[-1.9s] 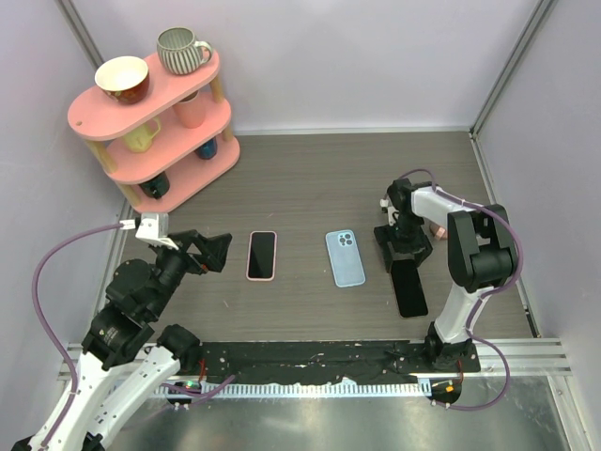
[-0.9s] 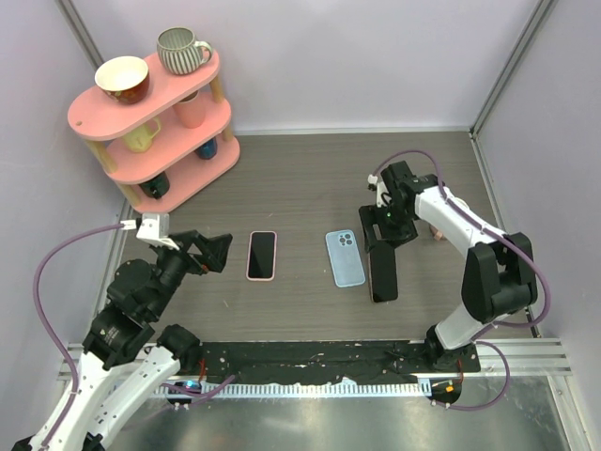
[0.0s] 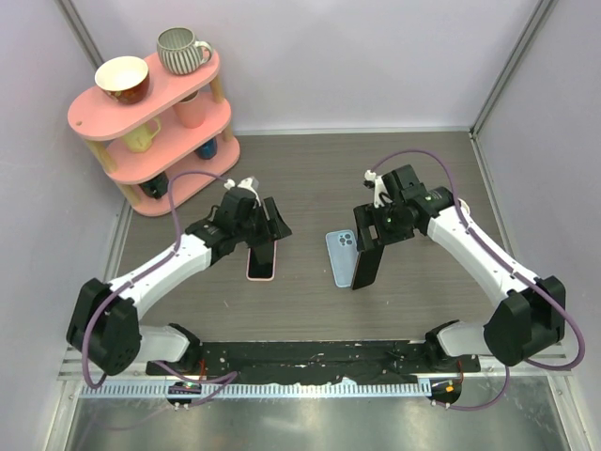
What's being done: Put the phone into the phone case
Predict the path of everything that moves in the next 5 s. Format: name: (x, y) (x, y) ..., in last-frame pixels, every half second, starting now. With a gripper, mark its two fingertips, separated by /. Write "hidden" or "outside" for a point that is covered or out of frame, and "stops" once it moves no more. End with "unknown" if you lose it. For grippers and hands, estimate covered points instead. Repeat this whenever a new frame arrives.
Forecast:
black phone: (368, 260) (362, 250) (354, 254) (350, 256) stops
robot's left gripper: (271, 236)/(289, 231) (299, 232)/(311, 227) (308, 234)/(317, 230) (290, 226)/(299, 220) (256, 211)/(283, 210) (236, 230)/(265, 236) stops
robot's right gripper: (360, 249)/(386, 242) (355, 237)/(381, 229) (343, 239)/(369, 232) (336, 239)/(361, 232) (335, 238)/(360, 232) (329, 245)/(354, 237) (332, 245)/(358, 238) (336, 242)/(363, 237) stops

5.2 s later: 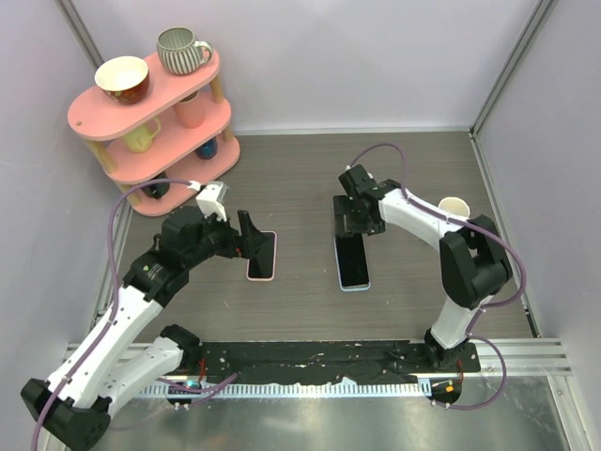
black phone: (351, 258) (351, 260) (343, 266) (342, 267) (342, 267) (342, 267) (343, 267) (341, 267) (339, 267) stops
light blue phone case: (352, 262) (351, 262) (343, 268) (342, 269) (342, 269) (342, 269) (343, 269) (341, 269) (339, 269) stops
robot's left gripper: (239, 232)/(267, 236) (262, 240)/(283, 239) (280, 245)/(296, 243) (304, 245)/(316, 243) (316, 257)/(329, 255) (322, 256)/(331, 254) (325, 258)/(331, 256) (326, 259)/(329, 258) (325, 259)/(327, 258) (324, 259)/(326, 258) (318, 256)/(322, 254)
robot's right gripper: (343, 234)/(370, 233) (351, 249)/(364, 249) (347, 255)/(356, 255) (346, 273)/(364, 272) (350, 273)/(369, 274) (349, 272)/(370, 275) (344, 266)/(365, 269) (335, 259)/(354, 264) (338, 259)/(351, 264) (339, 262)/(343, 264) (338, 263)/(340, 264)

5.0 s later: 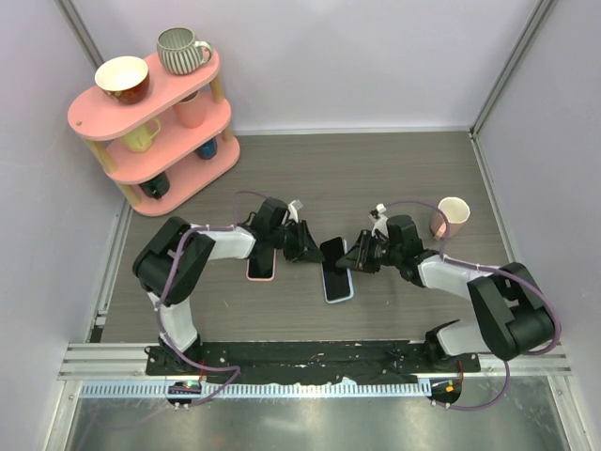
black phone: (335, 269) (333, 257) (328, 255) (324, 258) (327, 258) (330, 256) (330, 245) (329, 247) (327, 253) (332, 259) (333, 270)
light blue phone case: (336, 272) (333, 260) (329, 257) (325, 259) (327, 259) (330, 257) (330, 246) (329, 248) (327, 253) (332, 259) (333, 270)
robot's left gripper: (319, 259)/(323, 257) (291, 219)/(304, 215) (305, 231)/(309, 231) (310, 230)/(310, 230) (311, 234)/(311, 233) (310, 241)/(311, 241) (323, 253)/(324, 254) (325, 253)/(324, 254) (321, 262)/(321, 262) (315, 253)/(316, 257) (316, 247)/(316, 247)
robot's right gripper: (338, 264)/(340, 264) (336, 253)/(337, 253) (333, 248)/(333, 247) (328, 251)/(328, 250) (324, 242)/(324, 241) (326, 232)/(327, 232) (328, 222)/(328, 221) (329, 219)/(331, 218) (326, 221)/(327, 220) (329, 229)/(330, 228) (329, 242)/(329, 241)

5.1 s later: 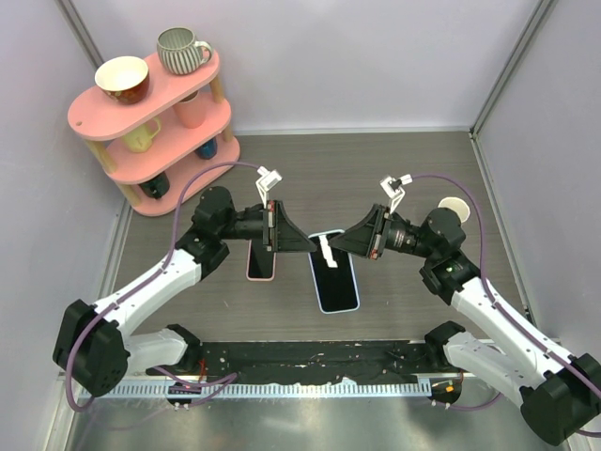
black phone: (333, 272) (333, 272) (331, 270) (329, 263) (327, 255) (325, 257) (320, 259) stops
light blue phone case: (333, 272) (333, 272) (331, 270) (329, 263) (327, 256) (325, 257) (320, 259) stops
robot's left gripper: (316, 246)/(316, 246) (311, 246)/(315, 251) (318, 247)/(319, 248) (314, 244)/(314, 243) (318, 238)/(320, 237) (316, 240)/(318, 239) (300, 244)/(309, 242) (291, 217)/(315, 214) (256, 237)/(282, 241) (250, 237)/(277, 243) (251, 237)/(275, 247)
robot's right gripper: (329, 242)/(329, 240) (329, 242)/(330, 240) (327, 240)/(327, 239) (329, 234)/(340, 235) (353, 223)/(372, 225) (353, 234)/(375, 235) (354, 249)/(371, 250) (351, 268)/(351, 269) (339, 273)/(339, 273) (334, 273)/(334, 273) (321, 238)/(345, 240)

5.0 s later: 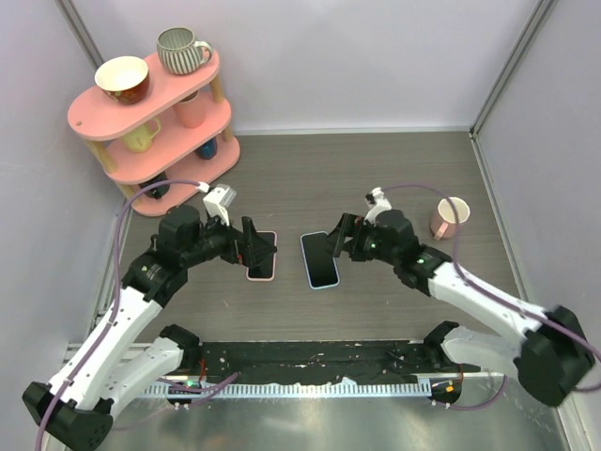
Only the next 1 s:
robot's left gripper: (251, 238)/(276, 247) (237, 227)/(260, 243) (234, 225)/(258, 239)
robot's right gripper: (320, 244)/(342, 246) (372, 209)/(403, 211) (372, 222)/(402, 219)

